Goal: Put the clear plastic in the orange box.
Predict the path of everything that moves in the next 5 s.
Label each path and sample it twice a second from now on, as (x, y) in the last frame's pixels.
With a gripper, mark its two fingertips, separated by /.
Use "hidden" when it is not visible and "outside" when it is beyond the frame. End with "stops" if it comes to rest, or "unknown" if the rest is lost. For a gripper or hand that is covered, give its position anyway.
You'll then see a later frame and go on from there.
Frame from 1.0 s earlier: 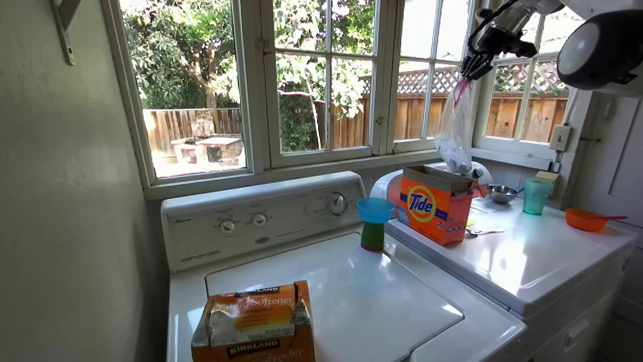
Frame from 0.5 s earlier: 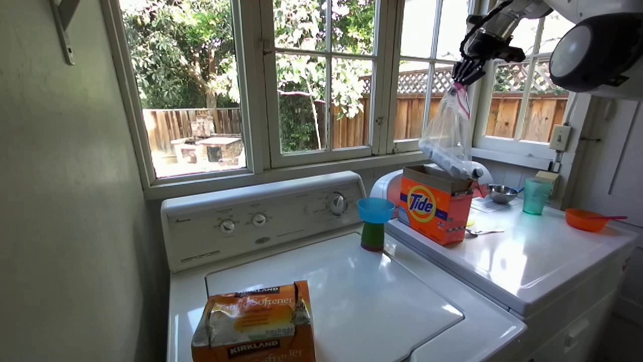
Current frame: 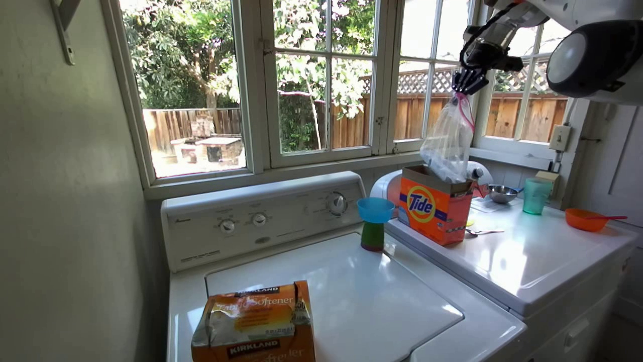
clear plastic zip bag: (449, 142) (449, 150) (447, 158) (445, 166) (443, 174) (437, 186) (437, 195) (436, 200) stops
gripper: (454, 106)/(454, 106) (453, 118)/(454, 118) (453, 130)/(454, 130) (448, 143)/(449, 143) (433, 146)/(434, 147) (428, 152)/(428, 152) (430, 163)/(431, 164) (426, 170)/(427, 170) (422, 178)/(423, 179) (425, 180)/(426, 181) (423, 150)/(433, 154)

